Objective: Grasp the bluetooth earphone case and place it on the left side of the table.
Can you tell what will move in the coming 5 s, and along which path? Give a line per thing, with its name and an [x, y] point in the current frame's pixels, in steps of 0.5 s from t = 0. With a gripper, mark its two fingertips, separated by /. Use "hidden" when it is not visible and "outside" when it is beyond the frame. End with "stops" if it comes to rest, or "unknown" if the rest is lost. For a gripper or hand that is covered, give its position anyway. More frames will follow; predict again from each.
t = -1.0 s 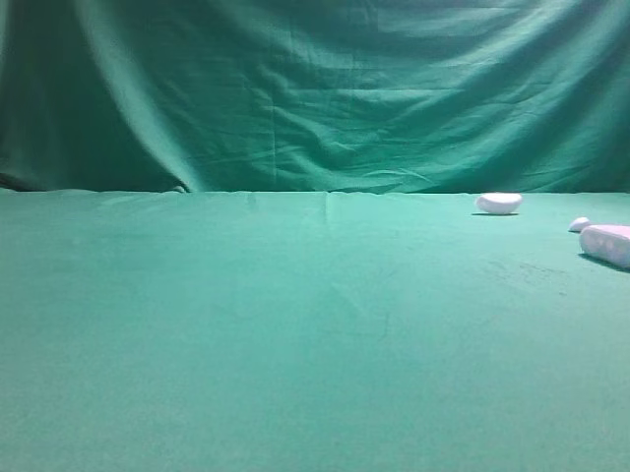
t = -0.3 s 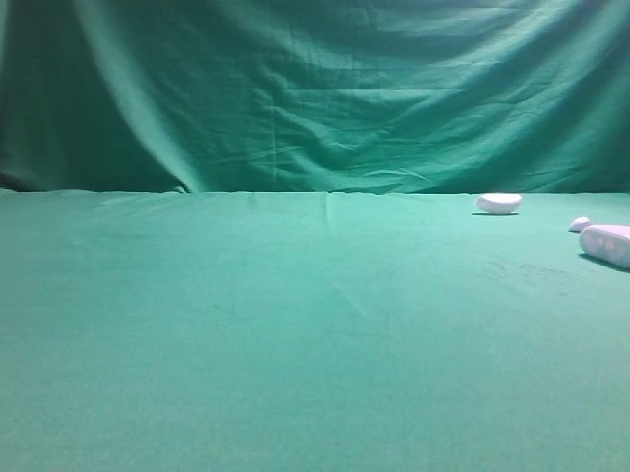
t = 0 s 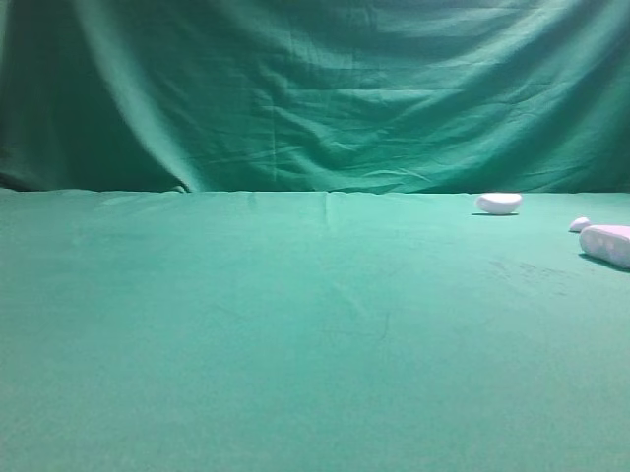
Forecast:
white earphone case: [609, 245] [609, 245] [609, 245] [609, 245] [609, 245] [612, 245] [613, 241] [381, 55] [171, 158] [18, 233] [17, 238]
black robot gripper: outside outside outside outside [593, 213]/[628, 209] [581, 254]/[628, 249] [592, 251]/[628, 246] [353, 55]/[410, 59] [148, 157]/[202, 165] [0, 231]/[52, 242] outside

